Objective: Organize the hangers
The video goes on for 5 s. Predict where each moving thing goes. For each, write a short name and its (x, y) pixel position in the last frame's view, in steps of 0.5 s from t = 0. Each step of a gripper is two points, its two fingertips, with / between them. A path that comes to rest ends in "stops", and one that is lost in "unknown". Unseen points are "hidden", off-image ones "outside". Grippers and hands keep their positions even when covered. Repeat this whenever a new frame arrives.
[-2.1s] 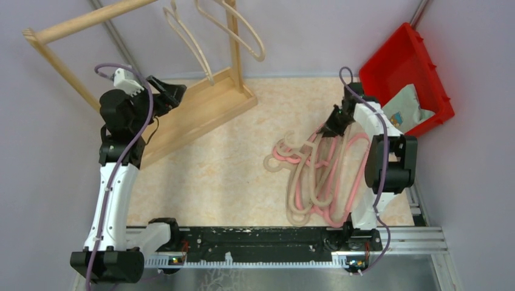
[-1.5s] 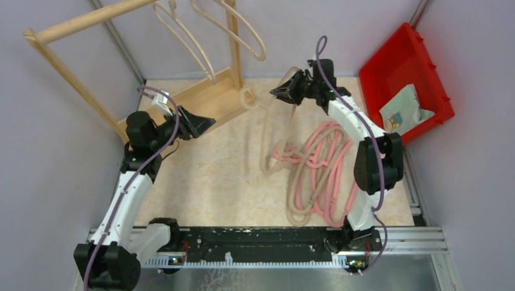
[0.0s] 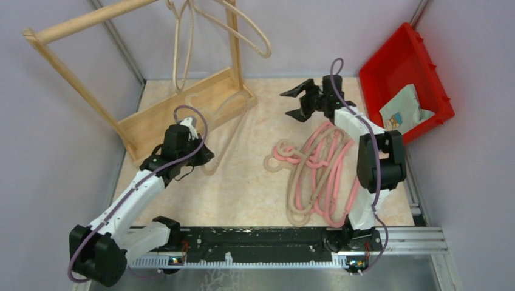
beige hanger: (220, 131) (169, 98) (129, 53) (138, 52) (163, 47) (165, 42) (166, 36) (176, 34) (193, 30) (208, 27) (208, 28)
beige hanger: (182, 41) (182, 41) (183, 40) (183, 40) (185, 39) (186, 39) (187, 39) (188, 39) (202, 34) (215, 28) (216, 28)
robot's left gripper: (211, 155)/(212, 155) (170, 136)/(170, 136) (149, 104)/(150, 103) (163, 93)/(163, 93) (179, 94)/(179, 94) (173, 78)/(173, 78) (173, 73)/(173, 73) (189, 68)/(189, 68) (211, 59)/(212, 59) (226, 53)/(226, 53) (225, 60)/(235, 61)
robot's right gripper: (280, 95)/(286, 112) (290, 96)/(297, 112) (291, 98)/(298, 113) (293, 98)/(300, 114) (293, 101)/(299, 116) (292, 102)/(298, 118) (294, 104)/(301, 119) (297, 106)/(302, 121) (300, 108)/(305, 123) stops

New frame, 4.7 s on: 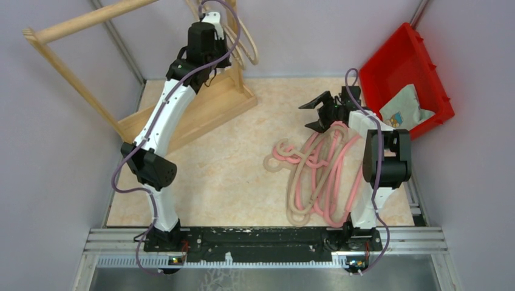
beige hanger: (312, 167) (312, 167) (312, 167) (312, 167) (313, 168) (308, 160) (291, 134) (274, 118) (269, 115) (268, 113) (267, 112)
robot's left gripper: (226, 55)/(230, 55) (219, 55)/(235, 56) (209, 53)/(232, 55) (208, 70)/(228, 75) (222, 106)/(236, 113) (229, 126)/(241, 132) (244, 130)/(253, 139) (261, 131)/(269, 140) (254, 132)/(263, 142) (252, 133)/(262, 143) (255, 147)/(258, 149)
robot's right gripper: (300, 108)/(306, 124) (300, 109)/(307, 126) (302, 114)/(310, 130) (312, 124)/(325, 137) (314, 136)/(326, 146) (319, 142)/(320, 143) (309, 96)/(311, 98) (273, 86)/(274, 88) (276, 84)/(277, 86) (277, 84)/(278, 87) (276, 78)/(277, 80)

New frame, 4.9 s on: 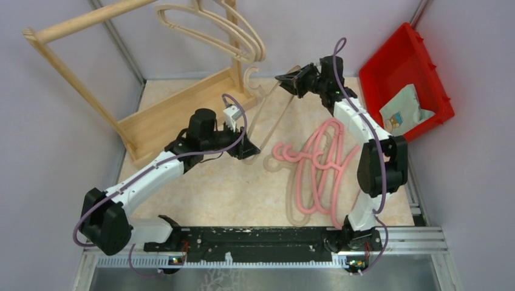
beige hanger: (267, 111) (262, 119) (198, 97) (148, 64) (143, 42) (169, 38) (176, 38) (181, 38) (181, 39) (181, 40) (186, 41)
robot's left gripper: (253, 145)/(260, 151) (247, 157)/(247, 157) (204, 139)/(204, 139) (165, 113)/(166, 113) (161, 91)/(161, 91) (178, 76)/(178, 76) (190, 73)/(190, 73) (179, 83)/(203, 80) (190, 96)/(214, 97) (219, 129)/(238, 134) (226, 141)/(244, 146)
robot's right gripper: (276, 79)/(277, 81) (278, 80)/(281, 95) (293, 98)/(303, 116) (296, 110)/(307, 127) (299, 109)/(309, 126) (303, 108)/(313, 125) (306, 111)/(315, 129) (306, 113)/(316, 130) (311, 126)/(324, 142) (314, 141)/(328, 155) (330, 143)/(346, 155)

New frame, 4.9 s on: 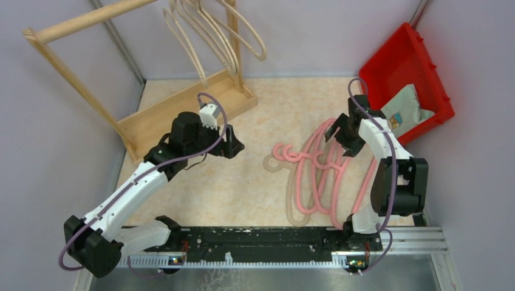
pink hanger: (346, 179) (345, 175) (344, 172) (322, 151) (293, 135) (271, 130) (249, 125) (215, 108) (173, 78) (132, 49) (146, 47)
robot's left gripper: (226, 140)/(244, 146) (227, 142)/(245, 149) (226, 142)/(244, 148) (234, 142)/(249, 151) (244, 141)/(256, 150) (242, 149)/(255, 157) (245, 155)/(245, 155) (208, 154)/(208, 154) (174, 127)/(174, 127) (152, 93)/(152, 93) (159, 76)/(159, 76)
robot's right gripper: (328, 142)/(344, 154) (341, 154)/(355, 163) (348, 157)/(349, 158) (332, 130)/(333, 131) (281, 106)/(282, 107) (256, 94)/(257, 95) (252, 100)/(253, 101) (283, 105)/(292, 120) (287, 110)/(296, 124) (288, 111)/(297, 125) (294, 111)/(302, 125)

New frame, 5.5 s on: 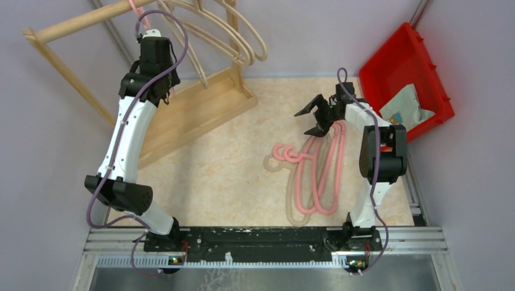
pink hanger: (322, 165) (322, 165) (322, 165) (322, 165) (322, 164) (308, 144) (265, 125) (254, 112) (231, 124) (178, 131) (131, 97)
robot's left gripper: (160, 79)/(170, 76) (148, 84)/(171, 78) (177, 111)/(200, 111) (207, 135)/(227, 138) (211, 139)/(230, 142) (227, 139)/(242, 145) (243, 138)/(257, 147) (245, 150)/(251, 154) (233, 159)/(233, 159) (196, 171)/(196, 171) (161, 141)/(161, 141)
robot's right gripper: (296, 116)/(305, 132) (297, 119)/(308, 135) (310, 130)/(328, 142) (319, 140)/(326, 145) (321, 141)/(322, 142) (310, 119)/(311, 120) (265, 94)/(266, 96) (259, 79)/(259, 81) (273, 92)/(278, 111) (289, 95)/(297, 112) (288, 98)/(295, 116)

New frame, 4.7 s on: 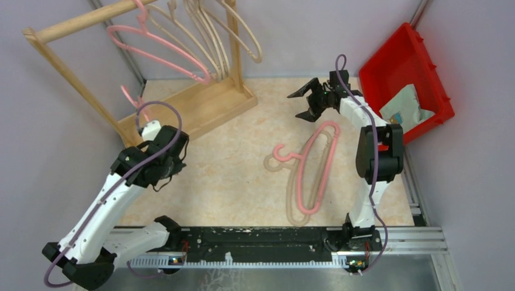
pink hanger: (146, 131) (130, 85) (128, 55) (139, 48) (147, 49) (155, 50) stops
pink hanger: (313, 165) (313, 165) (313, 165) (313, 165) (313, 165) (313, 165) (314, 165) (316, 165) (301, 147) (285, 129) (278, 122)
robot's left gripper: (176, 165)/(176, 165) (163, 130)/(163, 130) (147, 100)/(147, 100) (164, 92)/(164, 92) (165, 99)/(177, 97) (173, 113)/(194, 110) (195, 119)/(212, 119) (210, 133)/(224, 135) (223, 141)/(236, 145) (241, 143)/(253, 149) (247, 141)/(258, 149)
robot's right gripper: (288, 97)/(296, 115) (288, 98)/(296, 115) (290, 98)/(297, 116) (293, 98)/(299, 116) (294, 105)/(302, 124) (302, 123)/(319, 136) (310, 134)/(319, 138) (313, 137)/(314, 137) (306, 123)/(307, 123) (298, 101)/(298, 102) (296, 95)/(296, 96)

